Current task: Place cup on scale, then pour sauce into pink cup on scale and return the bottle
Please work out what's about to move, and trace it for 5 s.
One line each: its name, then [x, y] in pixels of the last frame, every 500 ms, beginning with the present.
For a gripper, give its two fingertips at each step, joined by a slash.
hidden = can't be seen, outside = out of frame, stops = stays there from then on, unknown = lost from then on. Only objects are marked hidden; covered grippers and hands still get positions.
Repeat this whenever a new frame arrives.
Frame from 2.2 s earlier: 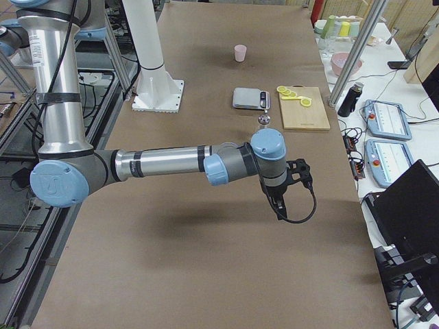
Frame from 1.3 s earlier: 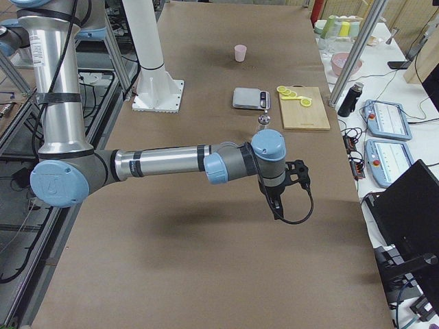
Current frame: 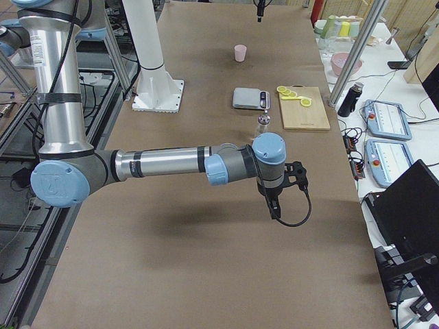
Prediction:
pink cup: [240, 53] [240, 53] [240, 53] [240, 53] [240, 53] [240, 53] [241, 53] [241, 53] [243, 54] [245, 56] [243, 61]
robot's left gripper: [261, 18]/[258, 23] [255, 32]/[252, 38] [252, 37]/[249, 43] [250, 39]/[246, 45] [248, 41]/[245, 46] [247, 43]/[243, 49] [245, 46]/[241, 51] [243, 49]/[242, 51] [243, 50]/[243, 50] [247, 51]/[246, 51] [243, 57]/[243, 57]
robot's right gripper: [268, 192]/[274, 215] [265, 192]/[271, 215] [262, 183]/[269, 205] [257, 164]/[266, 182] [254, 150]/[263, 168] [252, 148]/[261, 165] [252, 148]/[261, 165] [251, 148]/[260, 165] [250, 147]/[259, 164] [249, 142]/[259, 158] [248, 138]/[259, 153]

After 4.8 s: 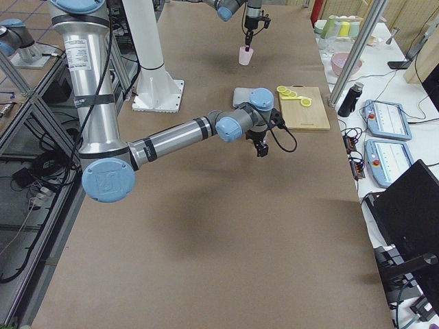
pink cup: [246, 56] [241, 66] [245, 74] [249, 81] [250, 86] [249, 88] stops
robot's left gripper: [246, 52]/[246, 52] [242, 63]/[242, 63] [246, 72]/[246, 73] [250, 78]/[250, 78] [250, 83]/[250, 83] [249, 85]/[249, 86] [250, 85]/[250, 86] [252, 80]/[250, 86] [254, 68]/[251, 75] [259, 50]/[257, 55] [264, 35]/[262, 40]
robot's right gripper: [248, 140]/[259, 155] [248, 136]/[259, 150] [249, 134]/[260, 149] [249, 131]/[261, 145] [251, 131]/[263, 145] [251, 131]/[263, 145] [251, 131]/[263, 145] [251, 132]/[263, 145] [251, 131]/[263, 145] [252, 129]/[264, 143] [248, 130]/[259, 143]

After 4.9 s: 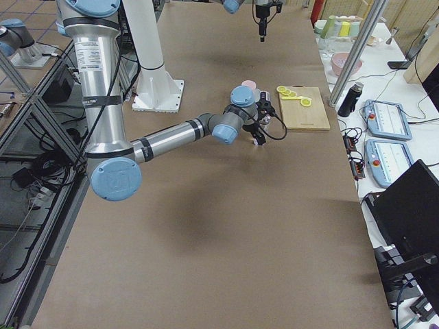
robot's left gripper: [264, 37]/[262, 43] [266, 26]/[264, 32] [267, 21]/[264, 28] stops
robot's right gripper: [249, 130]/[260, 143] [244, 129]/[255, 142] [243, 125]/[253, 137] [246, 122]/[256, 134] [247, 123]/[258, 134] [251, 123]/[262, 134] [255, 123]/[265, 134] [255, 122]/[265, 133] [257, 127]/[267, 139] [258, 126]/[268, 138] [259, 124]/[268, 136]

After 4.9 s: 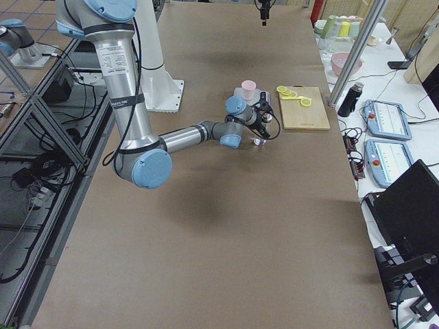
clear glass sauce bottle with metal spout: [262, 132] [262, 131] [262, 131] [263, 126] [263, 117] [260, 110] [257, 103] [254, 98] [250, 98] stops
robot's left gripper: [266, 20]/[264, 27] [266, 20]/[264, 27] [266, 21]/[264, 27] [266, 21]/[264, 27] [267, 21]/[264, 28] [267, 21]/[264, 27] [266, 18]/[263, 24] [266, 10]/[263, 16] [263, 5]/[261, 11] [262, 3]/[259, 9] [260, 3]/[258, 8]
robot's right gripper: [259, 124]/[268, 136] [259, 124]/[268, 135] [261, 126]/[267, 134] [261, 124]/[268, 132] [261, 112]/[268, 119] [257, 103]/[264, 109] [254, 100]/[261, 104] [251, 95]/[258, 98] [247, 98]/[254, 100] [246, 95]/[254, 96] [247, 96]/[255, 95]

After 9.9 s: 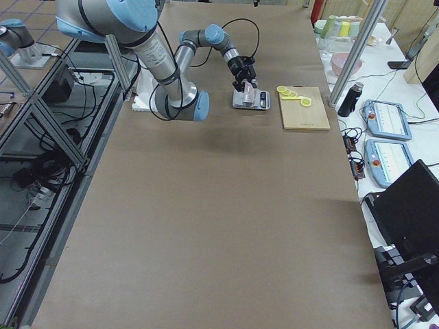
clear glass sauce bottle with metal spout: [249, 92] [257, 98] [265, 105] [271, 112] [275, 119] [276, 126] [277, 132] [277, 138] [278, 143] [278, 147] [278, 150]
robot's left gripper: [257, 3]/[255, 7] [257, 3]/[255, 7] [258, 1]/[256, 6] outside/[258, 3] outside/[259, 1] outside outside stops
robot's right gripper: [248, 97]/[255, 89] [255, 99]/[262, 94] [263, 108]/[271, 105] [270, 113]/[278, 113] [273, 117]/[281, 120] [273, 124]/[280, 130] [275, 129]/[282, 136] [277, 133]/[283, 141] [277, 140]/[282, 149] [276, 141]/[282, 150] [277, 145]/[282, 155]

